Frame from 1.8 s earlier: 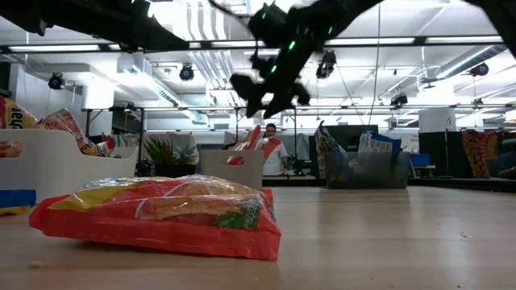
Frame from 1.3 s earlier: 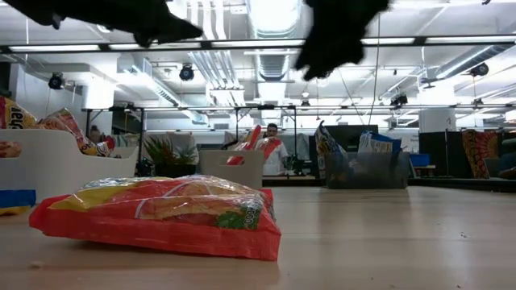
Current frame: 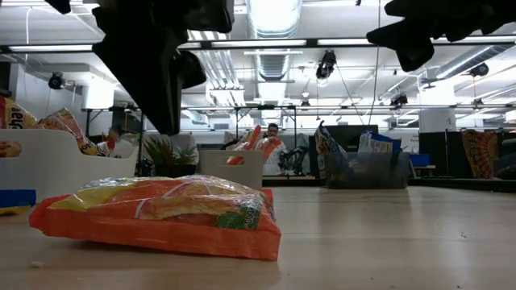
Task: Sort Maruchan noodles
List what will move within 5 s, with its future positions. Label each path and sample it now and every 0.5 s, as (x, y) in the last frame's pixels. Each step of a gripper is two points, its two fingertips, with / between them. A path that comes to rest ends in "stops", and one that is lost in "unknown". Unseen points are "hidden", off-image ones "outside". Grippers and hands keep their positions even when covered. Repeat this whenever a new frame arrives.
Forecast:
red-orange ramen packet: (160, 217) (160, 217) (242, 195) (256, 192) (256, 192) (256, 192) (251, 192) (260, 172) (239, 106) (221, 136) (216, 148)
robot's left gripper: (172, 130)/(168, 128) (195, 169)/(171, 166) (233, 188)/(228, 194) (245, 152)/(242, 157) (237, 161)/(235, 164) (223, 186)/(226, 186) (220, 191)/(221, 191) (240, 150)/(240, 150) (226, 86)/(226, 87) (211, 114)/(211, 114) (214, 134)/(215, 136)
robot's right gripper: (387, 13)/(371, 36) (387, 13)/(371, 37) (385, 26)/(370, 48) (384, 25)/(368, 43) (387, 45)/(373, 62) (389, 45)/(375, 62) (388, 44)/(375, 61) (389, 49)/(376, 66) (390, 54)/(377, 72) stops

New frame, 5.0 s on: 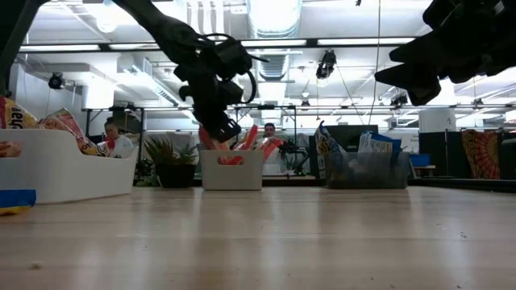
blue and yellow ramen packet: (14, 201) (14, 201) (14, 201) (14, 201) (14, 201) (14, 201) (14, 201) (14, 201) (18, 202) (22, 202) (171, 198)
robot's left gripper: (214, 134)/(215, 136) (226, 129)/(231, 134) (253, 101)/(259, 108) (275, 84)/(281, 87) (270, 105)/(278, 108) (268, 110)/(275, 113) (269, 111)/(276, 113) (171, 123)/(172, 111) outside outside (232, 115)/(232, 116)
robot's right gripper: (390, 58)/(377, 75) (388, 59)/(377, 78) (384, 47)/(374, 66) (381, 57)/(373, 73) (392, 65)/(384, 80) (392, 64)/(384, 79) (392, 64)/(384, 79) (389, 28)/(382, 43) outside/(378, 0) stops

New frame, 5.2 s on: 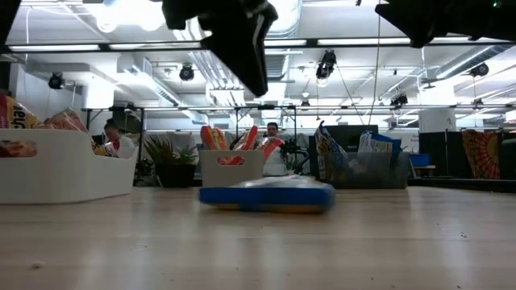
blue and yellow ramen packet: (269, 195) (289, 195) (289, 195) (287, 193) (289, 168) (296, 144) (306, 129) (311, 107) (326, 93) (329, 80) (314, 74)
robot's left gripper: (263, 90)/(262, 92) (282, 136)/(276, 142) (312, 167)/(307, 174) (302, 192)/(300, 195) (303, 155)/(303, 155) (309, 107)/(309, 107) (313, 95)/(313, 95) (324, 76)/(324, 76) (288, 9)/outside (282, 34)/(289, 19) (303, 64)/(316, 52)
robot's right gripper: outside/(377, 4) (382, 1)/(377, 13) (381, 7)/(376, 18) (380, 10)/(376, 20) (375, 37)/(371, 43) (370, 52)/(355, 61) (348, 115)/(335, 117) (323, 105)/(317, 107) (342, 98)/(340, 99) (338, 71)/(338, 71) (333, 64)/(333, 65)

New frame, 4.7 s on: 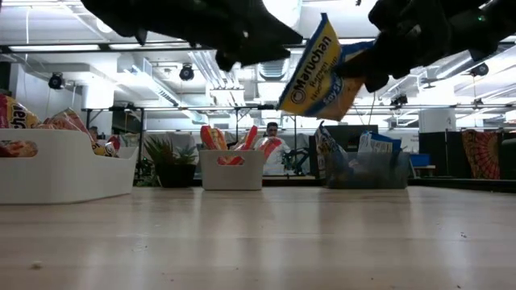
blue and yellow ramen packet: (327, 74) (306, 73) (286, 72) (255, 77) (224, 110) (224, 132) (224, 137) (222, 140) (221, 142) (243, 112) (291, 82)
robot's left gripper: (289, 51)/(299, 38) (310, 65)/(324, 53) (317, 67)/(321, 65) (250, 69)/(252, 69) (224, 110)/(226, 110) (223, 130)/(227, 130) (217, 102)/(229, 105) (235, 62)/(247, 66) (212, 124)/(222, 132) (228, 111)/(228, 111) (297, 61)/(298, 61)
robot's right gripper: (337, 71)/(336, 72) (333, 63)/(332, 64) (332, 58)/(330, 64) (343, 27)/(342, 42) (347, 29)/(345, 43) (348, 33)/(346, 47) (349, 36)/(348, 50) (352, 44)/(351, 56) (352, 45)/(351, 57) (354, 48)/(353, 60) (396, 9)/(384, 30)

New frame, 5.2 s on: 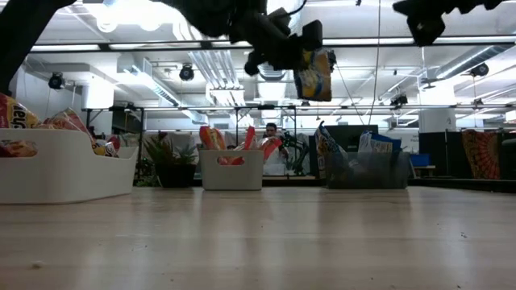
blue and yellow ramen packet: (314, 75) (330, 104) (346, 130) (356, 142) stops
robot's left gripper: (303, 65)/(303, 64) (331, 85)/(331, 85) (336, 118)/(339, 117) (343, 116)/(354, 114) (326, 75)/(336, 79) (313, 89)/(313, 89) (245, 70)/(245, 70) (166, 48)/(166, 47) (141, 57)/(141, 56) (136, 66)/(136, 66) (137, 72)/(137, 71)
robot's right gripper: outside/(398, 5) outside outside outside outside outside/(422, 0) outside/(428, 13) outside/(425, 9) (433, 10)/(417, 22) outside/(420, 1) (431, 11)/(416, 23)

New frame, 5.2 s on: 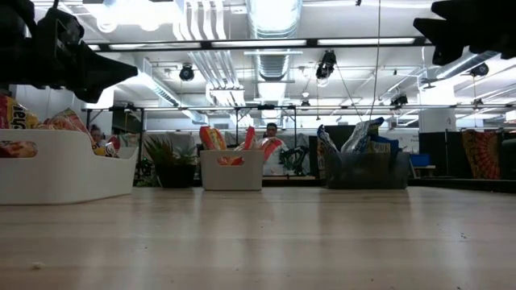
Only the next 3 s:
robot's right gripper: (430, 19)/(414, 30) (434, 33)/(416, 43) (434, 75)/(415, 81) (436, 69)/(417, 70) (432, 72)/(414, 75) (431, 74)/(413, 79) (431, 74)/(413, 79)

